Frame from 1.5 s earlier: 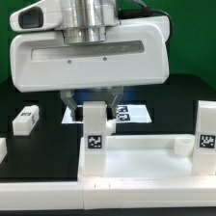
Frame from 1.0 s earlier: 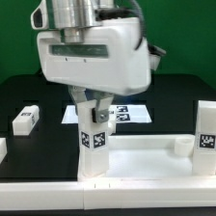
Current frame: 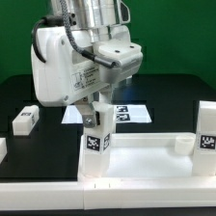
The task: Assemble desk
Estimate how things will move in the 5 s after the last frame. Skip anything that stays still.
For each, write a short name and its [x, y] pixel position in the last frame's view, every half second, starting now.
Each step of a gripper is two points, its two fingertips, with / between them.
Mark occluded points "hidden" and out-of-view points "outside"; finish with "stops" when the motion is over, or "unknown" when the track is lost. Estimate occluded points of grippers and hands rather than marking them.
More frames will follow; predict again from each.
gripper: [102, 118]/[93, 125] [96, 116]/[103, 127] [82, 118]/[111, 126] [81, 120]/[105, 123] [87, 119]/[95, 124] [96, 118]/[91, 125] [103, 107]/[90, 119] [106, 97]/[94, 108] [141, 87]/[140, 98] [148, 86]/[149, 99] [146, 113]/[145, 126]

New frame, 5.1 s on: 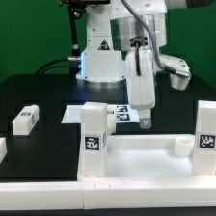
white square tabletop: [146, 161] [146, 161] [145, 161] [140, 157] [135, 153] [130, 150] [133, 146] [150, 140] [146, 128] [130, 121] [120, 130]
white desk leg: [94, 140] [94, 140] [95, 139] [99, 137] [102, 134] [114, 134] [152, 129] [189, 117] [192, 96] [179, 79] [166, 85]
white desk leg: [206, 138] [206, 138] [205, 137] [200, 131] [195, 124] [188, 117] [179, 106] [177, 92] hidden hidden [74, 101]
gripper: [146, 113]/[146, 125] [135, 130]/[134, 141] [133, 138]/[132, 150] [133, 143]/[133, 145] [121, 137]/[122, 138] [103, 137]/[105, 138] [100, 134]/[103, 135] [113, 130]/[116, 131] [107, 130]/[111, 130] [98, 128]/[101, 127] [124, 147]/[125, 146]

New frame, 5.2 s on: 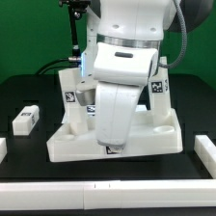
white square tabletop: [116, 135] [127, 144] [137, 152] [145, 159] [145, 161] stops
white desk leg: [159, 90] [168, 100] [176, 110] [183, 116] hidden hidden [185, 119] stops
white desk leg: [74, 101] [81, 107] [89, 113] [94, 117] [94, 120] stops
gripper: [116, 149]/[116, 147] [136, 170]/[136, 168] [134, 175]/[134, 173] [154, 175]/[154, 173] [155, 179]/[155, 177] [161, 150]/[159, 136] [158, 122]/[160, 111] [129, 60]/[153, 60] [120, 67]/[155, 67] [103, 71]/[139, 71] [99, 78]/[133, 77]

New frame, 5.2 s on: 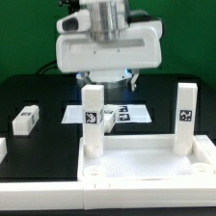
white desk leg: [108, 118] [108, 118] [107, 118] [103, 118] [93, 110] [84, 107] [77, 106] [78, 107] [81, 109] [73, 110] [70, 116]
gripper: [95, 93]/[127, 91] [97, 107]/[128, 107] [85, 119]/[113, 121] [92, 121]/[109, 122] [84, 113]/[97, 112] [67, 106]/[79, 103] [77, 108]/[85, 105] [87, 111]/[89, 107] [90, 109]/[87, 106] [85, 109]/[78, 105] [81, 114]/[71, 111]

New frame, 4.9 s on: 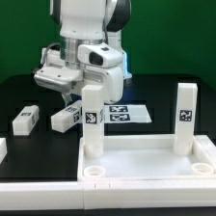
gripper: [82, 112]/[72, 109] [81, 117]/[71, 113] [80, 108]/[62, 101] [68, 95]/[52, 87] [50, 99]/[53, 90] [51, 100]/[68, 94] [40, 99]/[70, 94] [41, 99]/[74, 98] [48, 109]/[74, 110] [54, 109]/[78, 110] [57, 107]/[81, 108]

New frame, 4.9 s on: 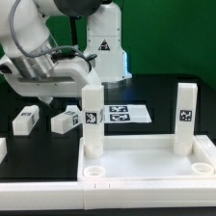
white desk leg: [70, 119] [70, 119] [70, 119] [70, 119] [69, 114] [62, 100] [45, 88] [33, 83] [48, 87] [83, 89] [119, 92]
gripper: [56, 108]/[80, 108] [55, 110]/[76, 111] [56, 114]/[77, 116] [58, 113]/[76, 116] [62, 114]/[71, 115] [54, 84]/[65, 83] [35, 82]/[47, 79] [22, 79]/[36, 76] [42, 74]/[60, 72] [48, 76]/[67, 75] [132, 81]/[153, 80]

